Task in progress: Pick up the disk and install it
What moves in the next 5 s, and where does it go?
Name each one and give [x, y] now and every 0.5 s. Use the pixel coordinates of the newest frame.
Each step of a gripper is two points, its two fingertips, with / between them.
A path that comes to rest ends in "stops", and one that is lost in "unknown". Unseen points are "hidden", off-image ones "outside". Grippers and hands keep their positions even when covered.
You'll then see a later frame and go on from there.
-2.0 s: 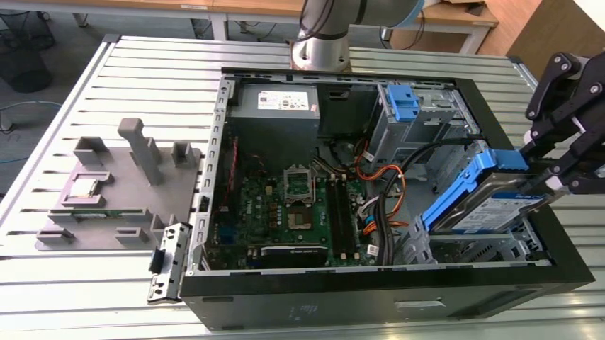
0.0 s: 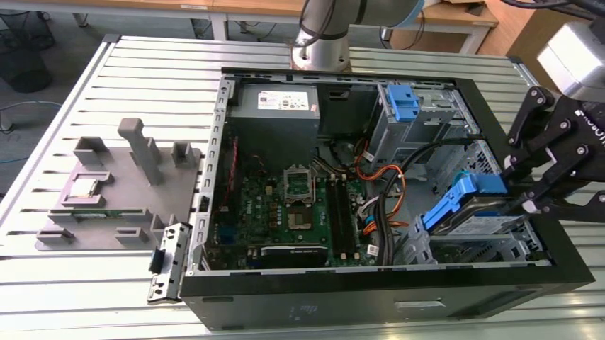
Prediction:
hard disk in blue caddy: [477, 212] [477, 212] [477, 213] [477, 214] [476, 214] [466, 225] [456, 235] [448, 243] stops
black two-finger gripper: [497, 186]/[501, 210] [496, 187]/[500, 211] [495, 187]/[499, 212] [494, 188]/[498, 213] [493, 189]/[497, 214] [487, 190]/[497, 218] [481, 190]/[497, 222] [476, 191]/[497, 226] [475, 191]/[494, 227] stops

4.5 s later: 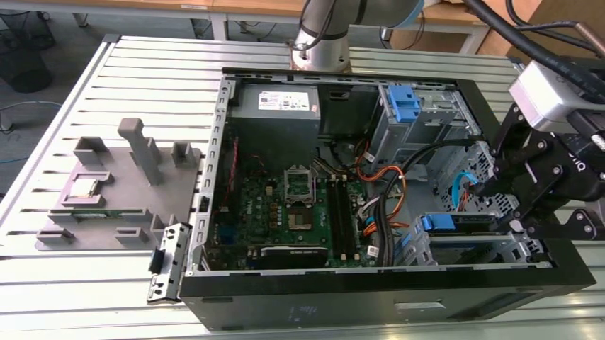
black two-finger gripper: [475, 192]/[491, 229] [474, 192]/[490, 229] [473, 192]/[489, 229] [473, 192]/[489, 229] [472, 193]/[488, 229] [470, 192]/[485, 228] [469, 190]/[483, 226] [467, 189]/[481, 224] stops

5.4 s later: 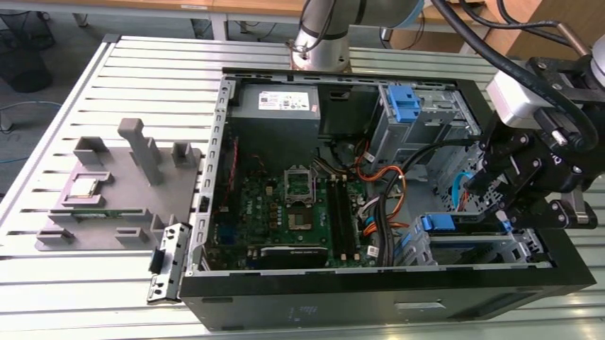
black two-finger gripper: [465, 186]/[478, 220] [464, 182]/[476, 216] [462, 178]/[474, 211] [460, 174]/[472, 207] [464, 174]/[475, 207] [467, 174]/[479, 207] [471, 175]/[483, 207] [471, 176]/[483, 208] [470, 178]/[483, 209] [470, 180]/[481, 209] [470, 183]/[480, 206]

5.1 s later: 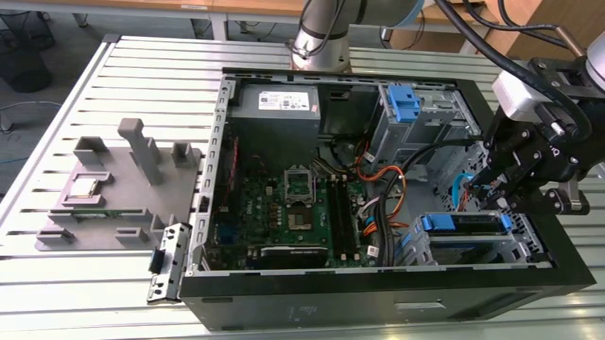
black two-finger gripper: [470, 183]/[479, 206] [471, 190]/[476, 203] [471, 192]/[475, 202] [472, 194]/[475, 201] [472, 194]/[475, 201] [472, 194]/[474, 201] [471, 194]/[474, 202] [470, 196]/[473, 203] [470, 197]/[473, 205] stops

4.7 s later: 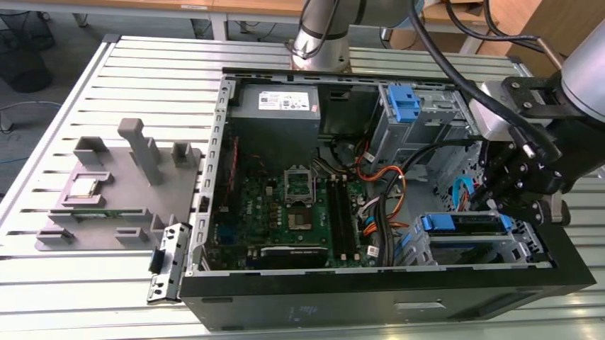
black two-finger gripper: [469, 200]/[472, 208] [469, 203]/[472, 211] [470, 207]/[473, 214] [468, 208]/[471, 215] [467, 208]/[470, 215] [466, 208]/[469, 215] stops

